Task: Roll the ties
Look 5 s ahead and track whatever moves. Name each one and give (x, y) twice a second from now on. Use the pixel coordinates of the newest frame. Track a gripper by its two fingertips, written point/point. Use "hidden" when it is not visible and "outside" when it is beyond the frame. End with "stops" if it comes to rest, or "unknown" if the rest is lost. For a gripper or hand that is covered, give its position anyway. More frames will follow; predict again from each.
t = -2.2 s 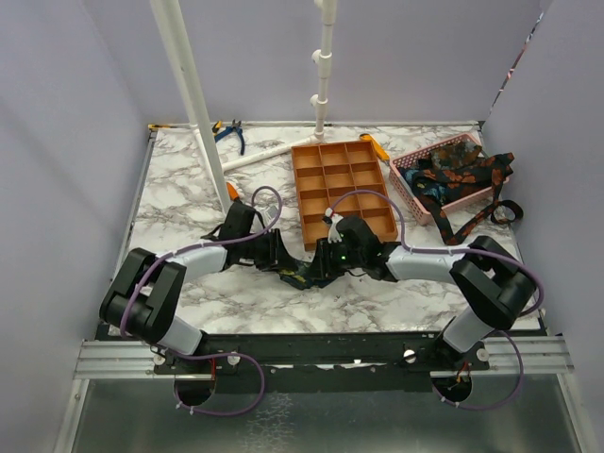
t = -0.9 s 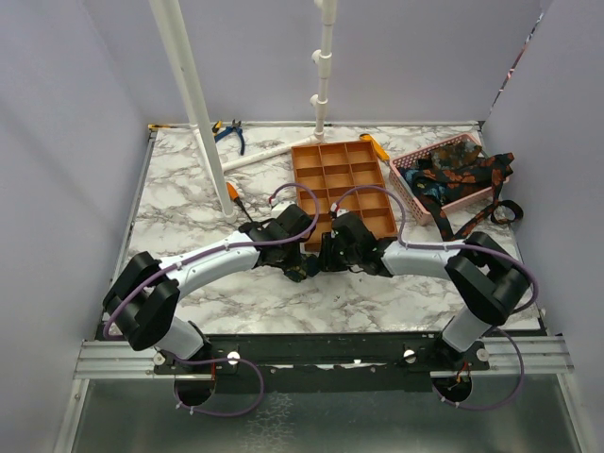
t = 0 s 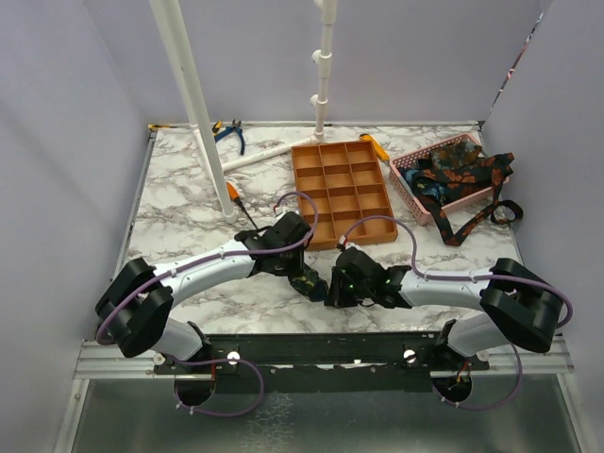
robot's left gripper: (296, 272)/(304, 271) (295, 270)/(303, 272) (295, 271)/(303, 272) (290, 277)/(297, 278) (287, 280)/(295, 280) (286, 282)/(293, 282) (292, 273)/(299, 273) (290, 269)/(298, 269) (291, 272)/(299, 271) (290, 272)/(297, 270) (288, 277)/(295, 275)
robot's right gripper: (327, 303)/(328, 303) (330, 297)/(337, 296) (321, 293)/(327, 291) (324, 290)/(334, 289) (313, 293)/(319, 291) (318, 288)/(318, 288) (329, 271)/(335, 270) (335, 276)/(346, 274) (321, 266)/(330, 264) (327, 272)/(327, 272) (326, 288)/(326, 288)

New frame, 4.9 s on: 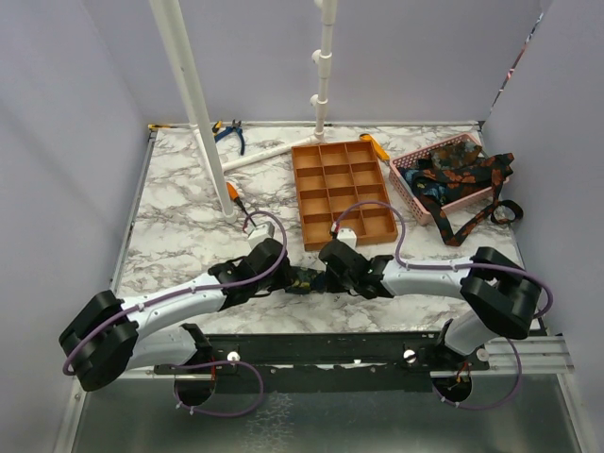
dark blue floral tie: (305, 280) (304, 279) (293, 274) (295, 273) (299, 274) (298, 275) (299, 275) (304, 277) stops
robot's left gripper: (288, 276)/(295, 274) (288, 273)/(295, 272) (273, 263)/(281, 264) (284, 263)/(291, 266) (285, 262)/(308, 271) (285, 261)/(312, 269) (296, 263)/(313, 268) (308, 269)/(325, 273) (314, 273)/(337, 279) (309, 271)/(336, 277) (276, 245)/(305, 245)
robot's right gripper: (326, 285)/(326, 285) (334, 297)/(347, 296) (351, 296)/(365, 296) (358, 302)/(372, 302) (359, 302)/(373, 302) (359, 302)/(373, 302) (357, 301)/(371, 301) (355, 299)/(369, 300) (351, 297)/(366, 298) (348, 295)/(366, 296) (337, 272)/(360, 275)

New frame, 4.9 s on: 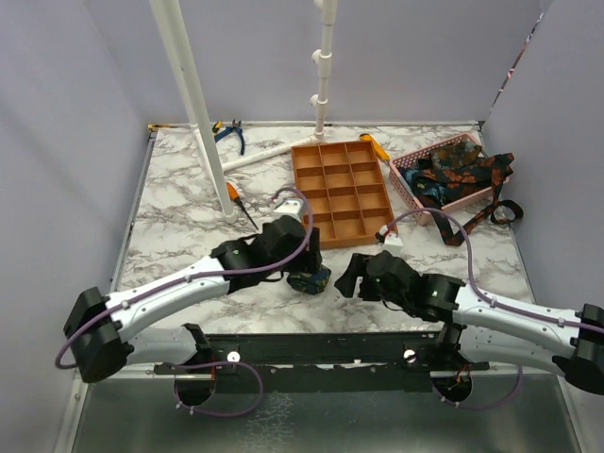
robot's left gripper: (291, 254)/(320, 258) (273, 248)/(298, 246) (266, 244)/(286, 245) (270, 250)/(295, 246) (267, 253)/(290, 246) (271, 261)/(292, 254) (270, 260)/(291, 254) (269, 266)/(289, 260) (277, 277)/(296, 271) (280, 279)/(293, 276) (281, 291)/(291, 289)
robot's right gripper: (337, 282)/(360, 284) (346, 245)/(362, 252) (347, 269)/(358, 275) (345, 267)/(359, 273) (335, 261)/(352, 269) (319, 272)/(341, 279) (337, 214)/(360, 219) (333, 230)/(346, 231) (339, 240)/(362, 242) (326, 274)/(344, 277) (336, 237)/(355, 241)

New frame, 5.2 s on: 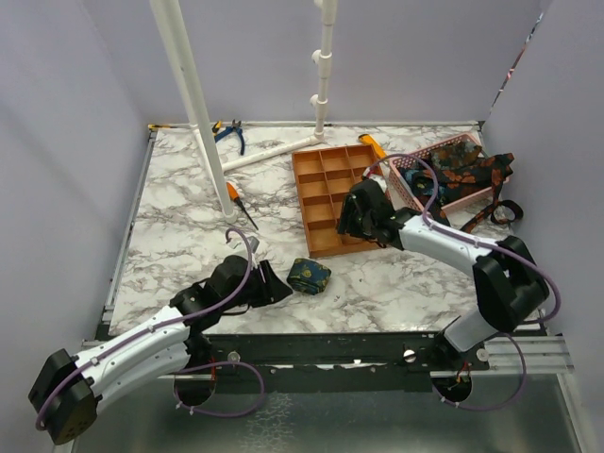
orange compartment tray: (344, 199) (342, 201) (339, 205) (337, 208) (337, 208) (335, 209) (335, 212) stops
robot's left gripper: (281, 292)/(291, 291) (286, 298)/(294, 296) (293, 296)/(298, 296) (301, 302)/(301, 302) (310, 295)/(310, 295) (312, 293)/(312, 293) (316, 289)/(316, 289) (313, 297)/(313, 297) (306, 292)/(306, 292) (291, 271)/(299, 269) (288, 280)/(300, 276)
robot's right gripper: (338, 227)/(354, 230) (327, 241)/(336, 242) (320, 247)/(325, 248) (318, 249)/(321, 250) (318, 249)/(321, 250) (316, 251)/(320, 252) (315, 253)/(318, 254) (314, 255)/(334, 258) (330, 233)/(357, 235) (326, 280)/(344, 283) (319, 273)/(338, 279)

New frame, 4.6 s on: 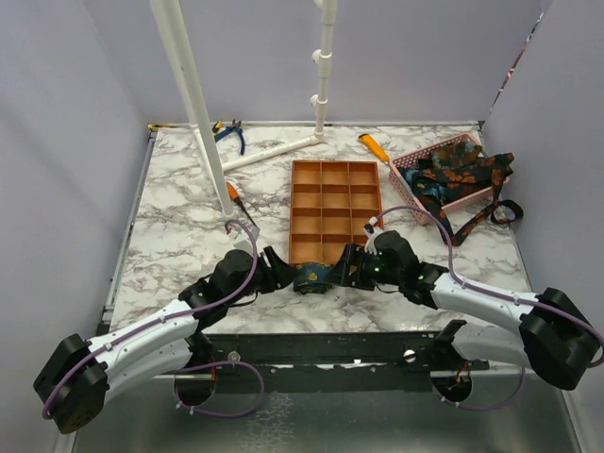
dark blue floral tie: (313, 278) (313, 279) (310, 279) (310, 279) (310, 279) (309, 279) (307, 277) (306, 277) (319, 266) (347, 252) (383, 234)
robot's left gripper: (288, 274)/(300, 271) (289, 280)/(301, 276) (291, 282)/(301, 279) (286, 284)/(298, 280) (282, 285)/(294, 282) (283, 285)/(295, 281) (283, 285)/(295, 282) (284, 287)/(295, 283) (287, 277)/(297, 274) (281, 249)/(295, 246) (278, 242)/(299, 241)
robot's right gripper: (324, 279)/(341, 282) (319, 275)/(338, 281) (310, 277)/(329, 284) (308, 280)/(327, 288) (307, 276)/(327, 286) (305, 272)/(324, 280) (301, 276)/(316, 282) (305, 279)/(309, 281) (310, 273)/(314, 274) (357, 241)/(362, 242) (393, 233)/(400, 234)

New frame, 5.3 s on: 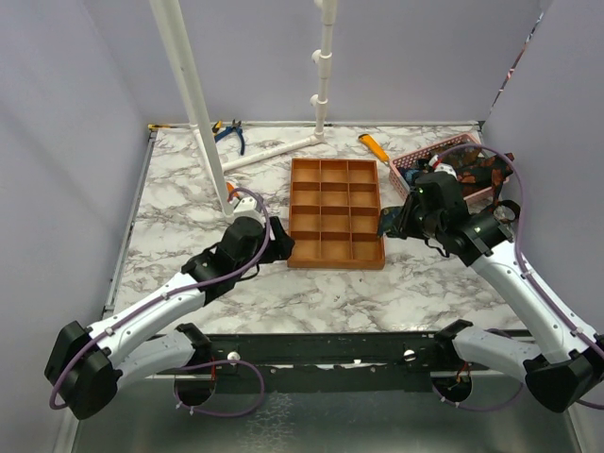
dark blue floral tie: (392, 222) (403, 234) (395, 242) (383, 246) (375, 248) (371, 248) stops
robot's left gripper: (271, 242)/(292, 241) (264, 252)/(286, 250) (261, 258)/(282, 255) (260, 260)/(281, 257) stops
robot's right gripper: (398, 222)/(405, 223) (410, 232)/(418, 233) (396, 237)/(403, 236) (380, 240)/(387, 239) (375, 242)/(382, 241) (369, 249)/(376, 248) (359, 248)/(365, 249) (358, 248)/(364, 249) (358, 253)/(377, 255) (360, 244)/(383, 247) (369, 241)/(381, 243)

